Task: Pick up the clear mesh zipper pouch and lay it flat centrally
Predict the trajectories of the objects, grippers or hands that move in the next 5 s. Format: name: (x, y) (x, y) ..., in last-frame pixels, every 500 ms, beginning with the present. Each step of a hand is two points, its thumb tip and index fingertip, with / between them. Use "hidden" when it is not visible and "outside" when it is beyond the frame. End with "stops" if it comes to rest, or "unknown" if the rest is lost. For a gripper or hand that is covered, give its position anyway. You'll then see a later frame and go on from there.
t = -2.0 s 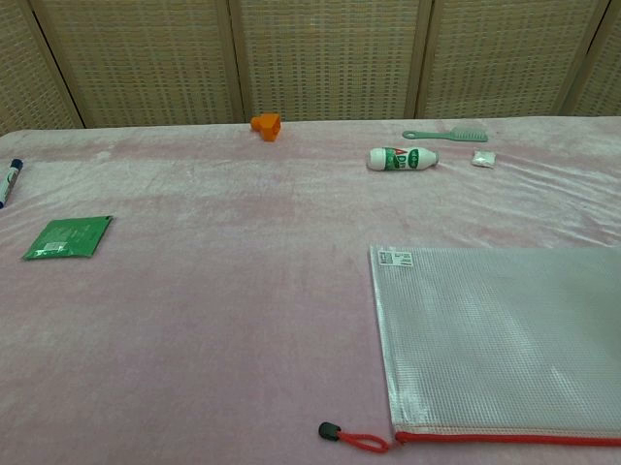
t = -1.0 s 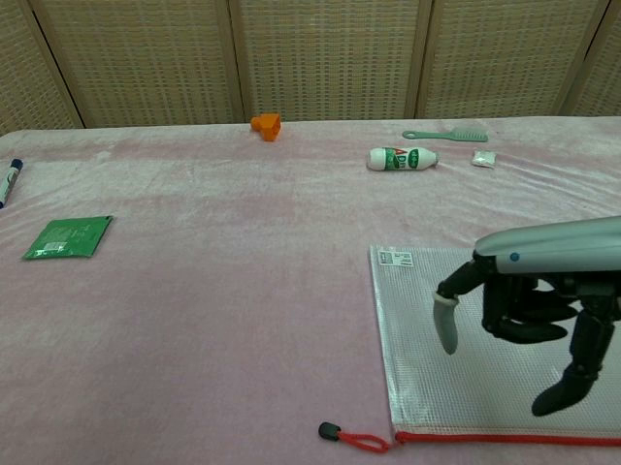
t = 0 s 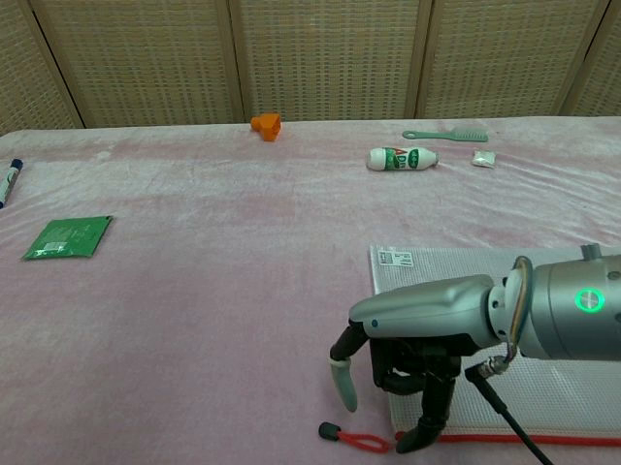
clear mesh zipper pouch: (532, 341) (532, 341) (532, 341) (532, 341) (532, 341) (532, 341) (532, 341) (531, 340) (527, 330) (505, 314) (466, 301)
right robot hand: (398, 449)/(352, 410) (385, 455)/(348, 419) (391, 463)/(353, 437) (387, 463)/(355, 441) (378, 463)/(358, 446) (368, 462)/(357, 451) (364, 460)/(358, 451) (364, 444)/(359, 434) (360, 382)/(355, 372) (341, 265)/(339, 256) (300, 158)/(299, 148)

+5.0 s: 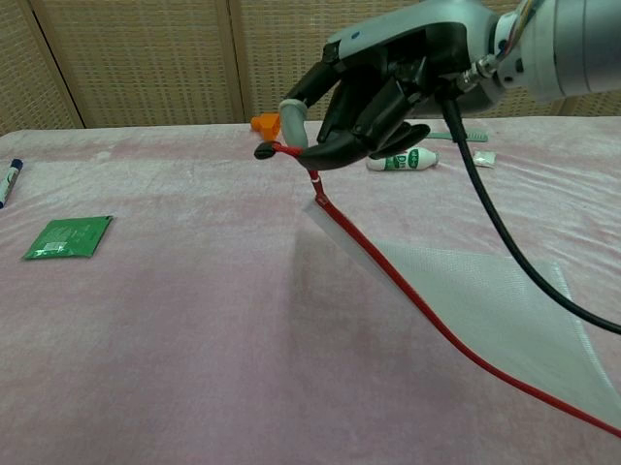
clear mesh zipper pouch: (466, 301) (423, 292) (422, 288) (419, 284) (417, 284) (417, 284) (417, 282) (410, 262) (393, 222) (365, 185) (339, 158)
left robot hand: outside outside (71, 212)/(116, 101) (197, 209)/(234, 131) (247, 188)/(275, 122) (281, 196)/(303, 141) (298, 180)/(305, 154) (299, 154)/(299, 141) (297, 128)/(297, 114) (291, 108)/(294, 93) (289, 86)/(292, 70)
right robot hand: (300, 158)/(299, 148) (270, 109)/(271, 98) (278, 99)/(279, 88) (282, 88)/(284, 77) (278, 84)/(280, 74) (278, 84)/(280, 74) (286, 84)/(288, 72) (296, 92)/(297, 82) (305, 113)/(305, 101) (306, 120)/(307, 109) (318, 132)/(318, 120)

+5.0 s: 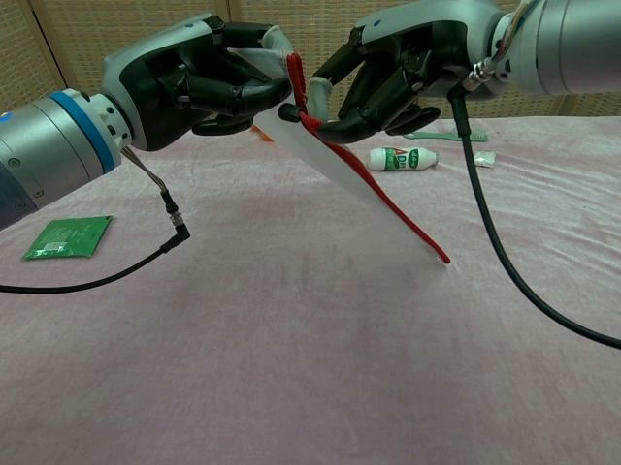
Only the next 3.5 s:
clear mesh zipper pouch: (339, 158) (324, 145) (312, 133) (300, 119) (294, 127) (295, 129) (318, 201) (334, 249)
left robot hand: (289, 86)/(292, 70) (281, 61)/(281, 46) (273, 36)/(271, 19) (255, 15)/(251, 0) (213, 12)/(208, 0) (195, 20)/(189, 7) (156, 66)/(160, 4) outside
right robot hand: (318, 132)/(318, 120) (333, 135)/(332, 124) (348, 143)/(347, 133) (383, 181)/(382, 171) (439, 232)/(437, 225) (479, 228)/(476, 221) (540, 224)/(496, 166) outside

